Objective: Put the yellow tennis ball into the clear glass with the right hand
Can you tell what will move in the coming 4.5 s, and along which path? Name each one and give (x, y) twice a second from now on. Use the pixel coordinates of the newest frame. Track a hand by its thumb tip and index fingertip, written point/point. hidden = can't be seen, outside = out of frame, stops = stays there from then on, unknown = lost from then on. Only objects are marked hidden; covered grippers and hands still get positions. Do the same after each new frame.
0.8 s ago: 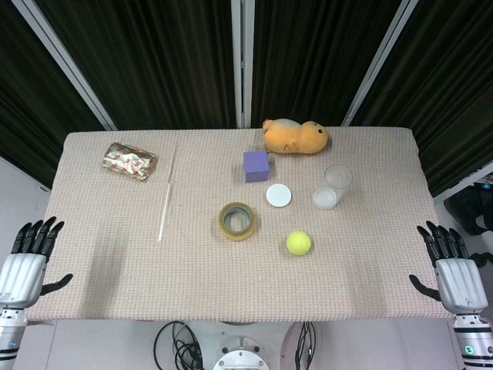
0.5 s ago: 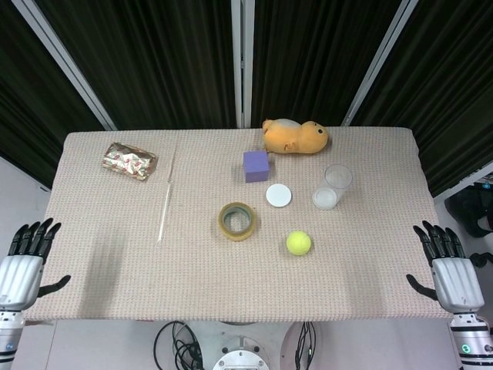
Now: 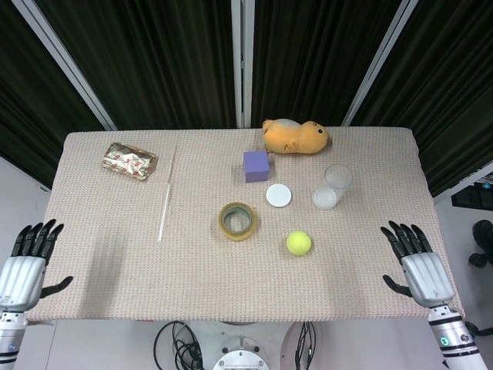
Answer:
yellow tennis ball: (298, 243) (298, 243) (298, 243) (298, 243) (297, 235) (324, 196) (346, 167) (346, 167) (337, 180) (328, 196)
right robot hand: (384, 276)/(381, 227) (346, 267)/(335, 224) (312, 259)/(294, 220) (301, 257)/(286, 230) (298, 248)/(286, 225) (320, 208)/(315, 182) (339, 179)/(338, 152) (340, 180)/(339, 151) (338, 184)/(338, 149) (339, 185)/(340, 145)

